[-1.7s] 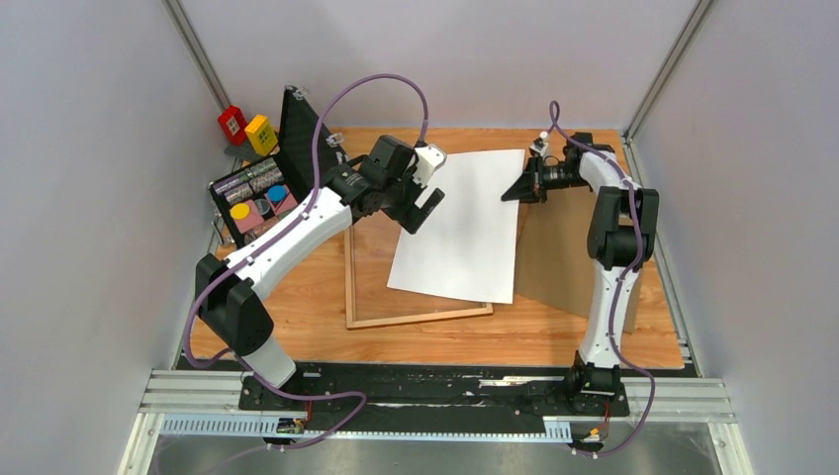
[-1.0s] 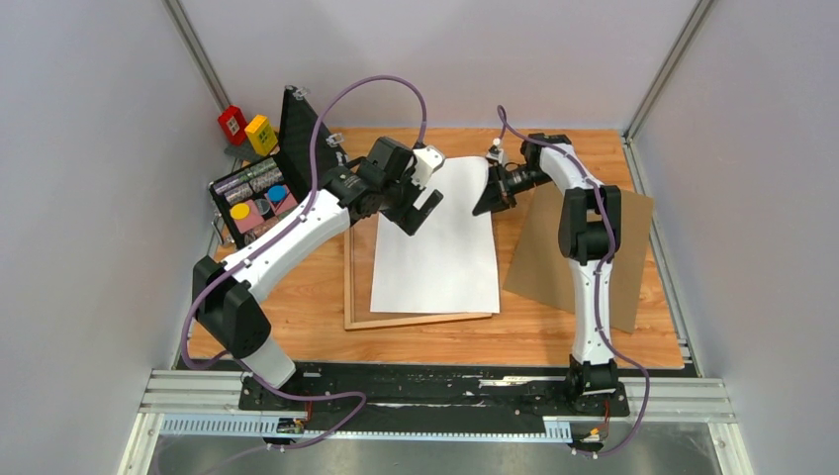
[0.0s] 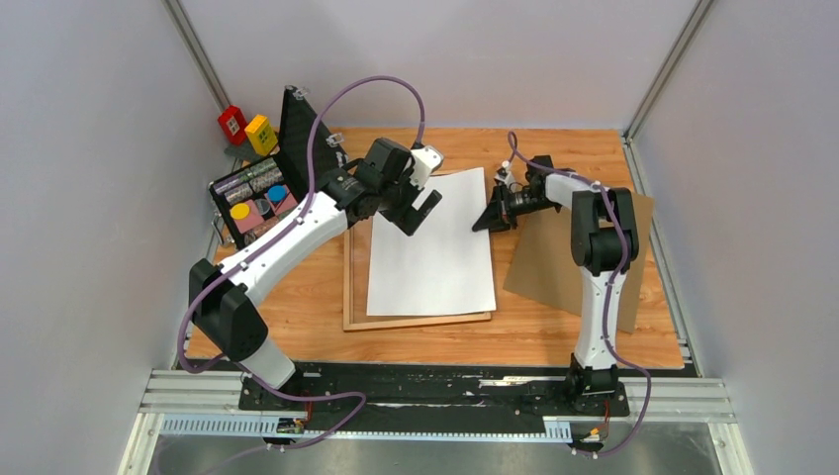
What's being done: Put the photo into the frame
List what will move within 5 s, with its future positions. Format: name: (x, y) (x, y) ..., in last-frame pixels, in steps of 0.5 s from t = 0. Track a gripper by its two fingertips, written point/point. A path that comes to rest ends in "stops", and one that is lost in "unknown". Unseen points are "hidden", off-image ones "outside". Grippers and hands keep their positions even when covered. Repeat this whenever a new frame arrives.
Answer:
white photo sheet: (431, 244) (428, 240) (415, 243) (412, 245) stops
robot's right gripper: (474, 229)/(475, 230) (471, 217)/(471, 218) (457, 223)/(458, 223) (455, 225)/(456, 225) (449, 225)/(450, 225) (451, 233)/(452, 234) (452, 230)/(452, 230) (452, 230)/(453, 231) (450, 226)/(458, 233) (449, 229)/(459, 236) (454, 225)/(467, 231)

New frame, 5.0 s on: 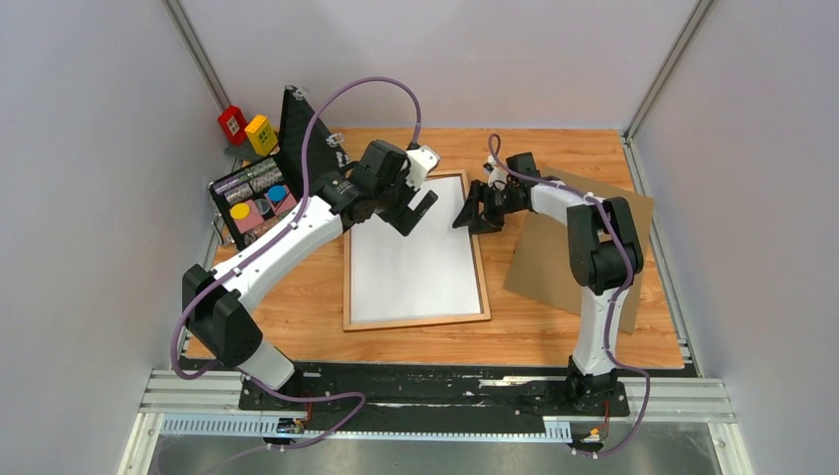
brown backing board: (583, 245) (583, 245) (583, 245) (583, 245) (583, 245) (582, 245) (574, 236) (557, 222) (543, 214) (533, 210) (523, 206)
robot's left gripper: (386, 194)/(415, 220) (385, 194)/(414, 220) (453, 189)/(478, 213) (494, 227)/(520, 242) (511, 240)/(537, 251) (517, 244)/(542, 253) (506, 248)/(532, 253) (501, 254)/(526, 258) (493, 256)/(519, 261) (483, 237)/(508, 241) (478, 181)/(506, 182)
robot's right gripper: (455, 225)/(468, 231) (492, 205)/(519, 204) (582, 227)/(613, 240) (627, 257)/(657, 276) (622, 270)/(648, 289) (621, 263)/(641, 281) (617, 251)/(630, 263) (606, 209)/(617, 213) (565, 192)/(574, 193) (538, 197)/(546, 201) (528, 190)/(536, 193)

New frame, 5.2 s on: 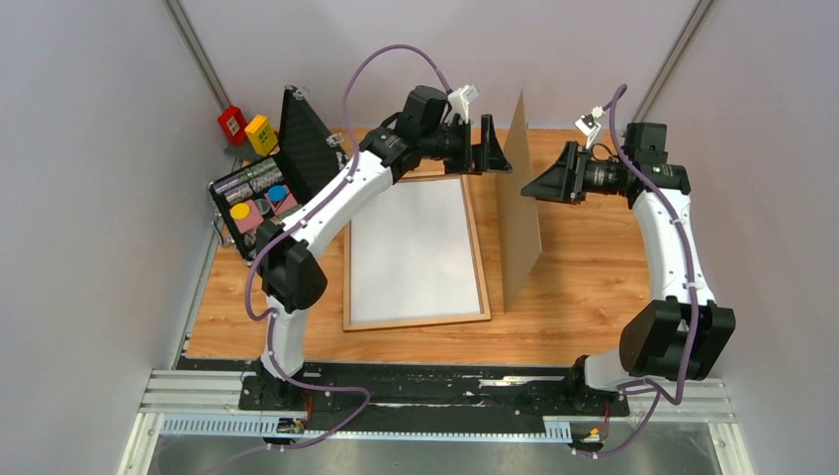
brown backing board: (518, 205) (503, 205) (493, 209) (499, 224) (500, 225) (484, 222) (472, 219) (467, 210) (461, 209) (452, 212) (442, 217)
robot's left gripper: (483, 171)/(511, 169) (491, 169)/(518, 162) (481, 186)/(507, 180) (473, 204)/(486, 201) (476, 212)/(476, 212) (447, 211)/(447, 211) (434, 213)/(434, 213) (428, 206)/(428, 206) (423, 207)/(423, 207) (409, 211)/(409, 211) (401, 221)/(401, 221)
robot's right gripper: (522, 191)/(529, 195) (508, 195)/(515, 198) (509, 198)/(517, 202) (532, 220)/(542, 229) (541, 224)/(552, 234) (547, 217)/(558, 229) (534, 212)/(541, 221) (528, 229)/(535, 235) (519, 222)/(527, 225) (512, 218)/(513, 219) (511, 217)/(511, 218)

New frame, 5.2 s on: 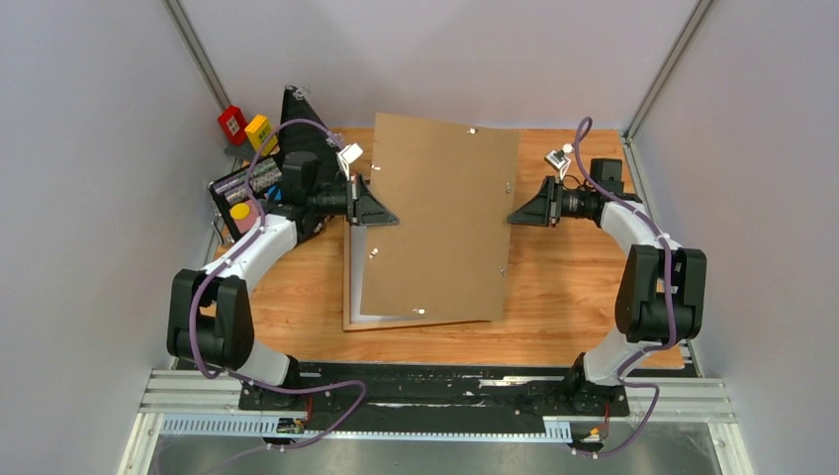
robot's left gripper: (399, 220)/(399, 220) (401, 216)/(401, 216) (398, 212)/(398, 212) (395, 214)/(397, 213) (383, 222)/(397, 218) (368, 207)/(387, 202) (359, 204)/(382, 200) (361, 205)/(389, 204) (364, 202)/(395, 205) (365, 195)/(397, 200) (366, 189)/(398, 196)
robot's right gripper: (506, 218)/(506, 219) (501, 216)/(501, 216) (495, 212)/(495, 212) (490, 209)/(490, 209) (481, 216)/(481, 216) stops

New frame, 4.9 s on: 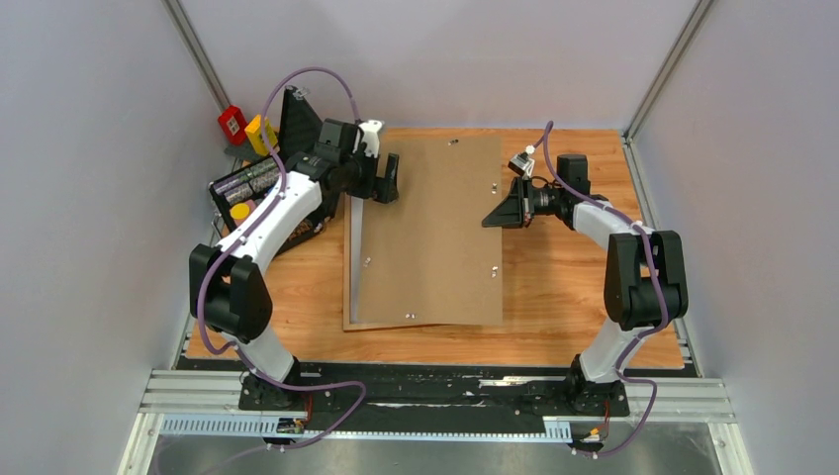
brown backing board: (431, 231) (431, 231) (431, 232) (433, 237) (431, 230) (426, 232) (418, 239) (414, 240) stops
robot's left gripper: (366, 189)/(398, 196) (367, 185)/(399, 194) (359, 180)/(393, 190) (340, 176)/(375, 186) (333, 182)/(368, 194) (326, 176)/(362, 189) (322, 176)/(358, 190) (322, 179)/(358, 193) stops
robot's right gripper: (481, 222)/(481, 223) (481, 222)/(481, 223) (481, 223)/(481, 223) (482, 225)/(482, 225) (479, 217)/(479, 217) (470, 217)/(470, 218) (461, 221)/(461, 221) (456, 221)/(456, 222) (453, 223)/(453, 223) stops

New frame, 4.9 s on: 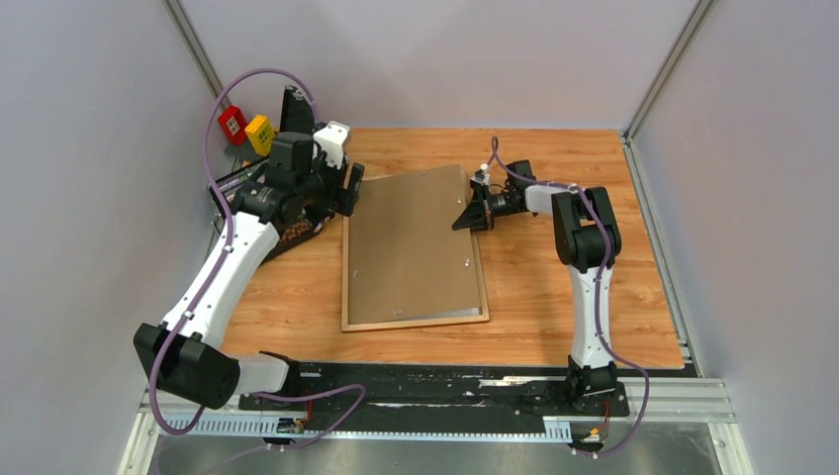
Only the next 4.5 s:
robot's right gripper: (452, 227)/(452, 228) (451, 224)/(454, 232) (448, 224)/(458, 237) (443, 228)/(457, 240) (436, 231)/(454, 244) (434, 238)/(457, 245) (437, 242)/(462, 246) (440, 244)/(465, 248) (442, 246)/(468, 249) (449, 245)/(476, 248)

